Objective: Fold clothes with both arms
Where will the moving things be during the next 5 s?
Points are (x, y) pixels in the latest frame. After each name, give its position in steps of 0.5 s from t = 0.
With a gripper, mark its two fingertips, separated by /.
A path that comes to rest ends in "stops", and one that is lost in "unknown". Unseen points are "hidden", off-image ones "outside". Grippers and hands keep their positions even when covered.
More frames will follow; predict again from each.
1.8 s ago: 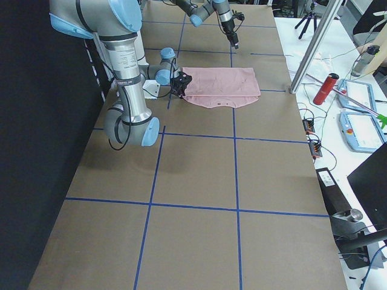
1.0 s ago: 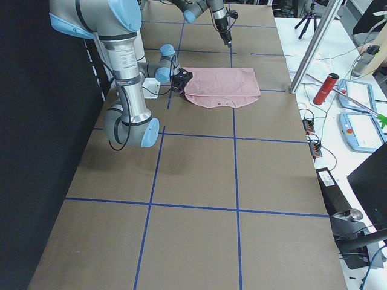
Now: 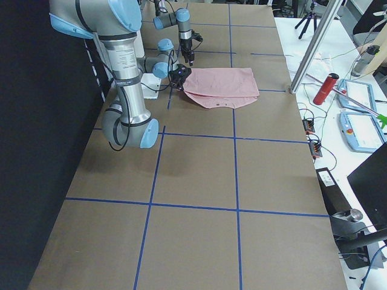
pink shirt: (221, 86) (221, 86) (221, 86) (221, 86) (221, 86) (220, 87) (217, 89) (214, 90) (215, 89) stops
robot's left gripper: (187, 64)/(191, 67) (183, 67)/(186, 70) (180, 69)/(183, 72) (180, 70)/(182, 72) (181, 70)/(181, 70) (178, 59)/(178, 59) (194, 50)/(194, 50) (216, 53)/(216, 53) (225, 61)/(225, 61) (240, 62)/(242, 64) (241, 55)/(244, 59)
robot's right gripper: (183, 91)/(182, 91) (183, 91)/(182, 91) (183, 90)/(183, 91) (183, 90)/(183, 90) (183, 91)/(183, 91) (172, 83)/(172, 84) (184, 79)/(184, 79) (213, 81)/(213, 82) (221, 88)/(220, 88) (242, 95)/(240, 98) (249, 96)/(243, 107)

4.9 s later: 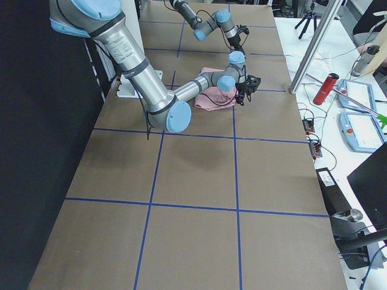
robot's left gripper: (241, 56)/(245, 60) (243, 42)/(245, 46) (245, 11)/(242, 17) outside outside outside outside outside outside stops
robot's right gripper: (248, 96)/(243, 105) (255, 112)/(252, 124) (261, 143)/(262, 160) (253, 169)/(257, 189) (243, 171)/(247, 192) (240, 167)/(244, 187) (234, 168)/(239, 188) (232, 167)/(237, 187) stops

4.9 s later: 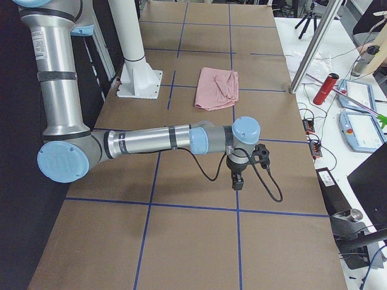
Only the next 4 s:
robot's right gripper: (231, 167)/(235, 187) (230, 166)/(234, 185) (230, 166)/(234, 185) (232, 159)/(237, 178) (234, 154)/(239, 173) stops

